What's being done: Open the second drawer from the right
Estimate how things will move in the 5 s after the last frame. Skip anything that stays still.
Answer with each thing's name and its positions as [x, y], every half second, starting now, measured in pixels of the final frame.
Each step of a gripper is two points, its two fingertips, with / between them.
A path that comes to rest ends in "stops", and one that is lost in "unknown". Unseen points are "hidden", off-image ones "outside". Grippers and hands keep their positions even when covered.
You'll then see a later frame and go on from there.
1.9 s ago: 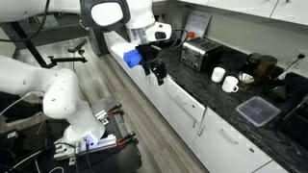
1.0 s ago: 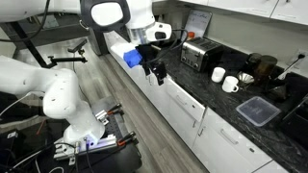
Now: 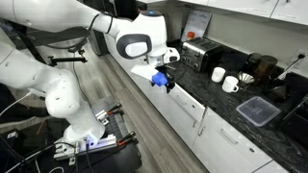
gripper: [169, 92]/[155, 86] [169, 96]/[156, 92] [169, 97]/[155, 93] [169, 97]/[155, 93] [173, 89]/[160, 88] [176, 87]/[164, 89] [176, 88]/[165, 91] [178, 89]/[167, 93] [178, 88]/[169, 94] [180, 89]/[171, 95] [182, 89]/[173, 96]

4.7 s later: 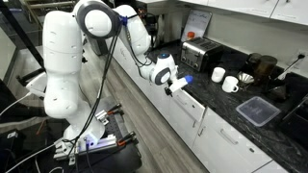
gripper: [181, 89]/[172, 96] [182, 89]/[173, 96] [182, 90]/[173, 96] [182, 90]/[173, 96] [182, 90]/[173, 97] [184, 91]/[176, 98] [186, 89]/[178, 97] [185, 91]/[177, 98] [185, 91]/[177, 98] [183, 92]/[175, 99] [177, 96]/[168, 102]

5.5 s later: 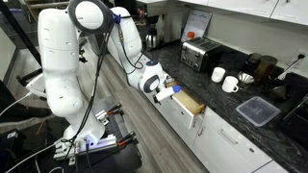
white drawer with wooden interior: [180, 103] [180, 103] [180, 103] [180, 103] [180, 103] [179, 103] [176, 105] [173, 107] stops
gripper: [171, 98]/[161, 104] [170, 96]/[159, 101] [175, 90]/[166, 96] [176, 99]/[167, 104] [179, 100]/[169, 105] [174, 100]/[164, 104] [169, 102]/[159, 105] [164, 104]/[153, 106] [168, 97]/[157, 100] [175, 86]/[163, 88] [176, 80]/[163, 80]

